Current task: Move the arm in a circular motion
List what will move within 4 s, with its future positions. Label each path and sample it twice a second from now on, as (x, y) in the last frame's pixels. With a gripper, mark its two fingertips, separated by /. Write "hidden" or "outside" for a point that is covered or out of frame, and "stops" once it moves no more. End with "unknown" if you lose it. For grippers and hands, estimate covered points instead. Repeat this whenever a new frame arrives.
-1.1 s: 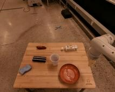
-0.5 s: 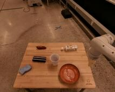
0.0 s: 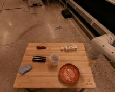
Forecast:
robot's right gripper: (88, 65)/(86, 55) (88, 65)/(86, 55) (83, 61)/(80, 51) (74, 57)/(72, 48) (65, 55)/(63, 47) (55, 58)/(50, 50) (52, 68)/(47, 58) (63, 69)/(58, 58) (76, 66)/(72, 55)

